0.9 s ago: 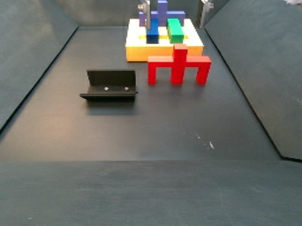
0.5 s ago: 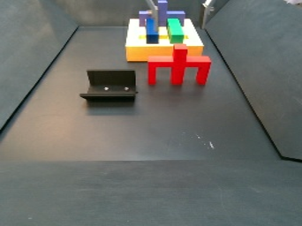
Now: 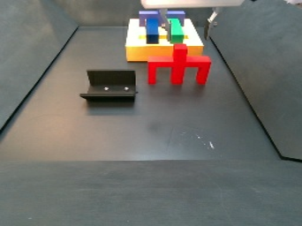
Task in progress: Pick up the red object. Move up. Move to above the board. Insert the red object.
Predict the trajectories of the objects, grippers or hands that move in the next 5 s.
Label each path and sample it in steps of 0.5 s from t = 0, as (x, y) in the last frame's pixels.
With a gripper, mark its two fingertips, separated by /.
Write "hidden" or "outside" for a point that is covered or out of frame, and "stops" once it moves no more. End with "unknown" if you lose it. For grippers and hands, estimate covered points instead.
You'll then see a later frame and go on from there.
red three-legged block: (179, 65) (179, 65) (179, 65) (179, 65) (181, 64) (183, 64) (183, 64) (185, 59) (191, 29) hidden hidden
gripper: (169, 38)/(204, 37) (167, 50)/(200, 49) (161, 51)/(194, 51) (165, 56)/(198, 54) (176, 53)/(191, 52) (176, 53)/(191, 52) (175, 52)/(190, 52) (178, 53)/(193, 53) (180, 24)/(196, 23) outside outside

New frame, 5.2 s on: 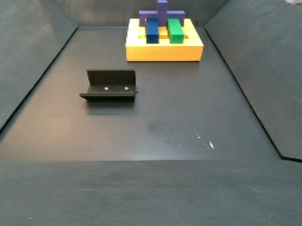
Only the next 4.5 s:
red three-legged block: hidden hidden hidden (162, 8) (163, 12) (164, 17) (165, 18) (164, 19) (164, 20) (165, 22)
gripper: outside outside outside outside (155, 0)/outside (156, 6)/(169, 5) (158, 7)/(171, 6) (156, 7)/(169, 6) (157, 8)/(170, 7) (157, 11)/(169, 10)

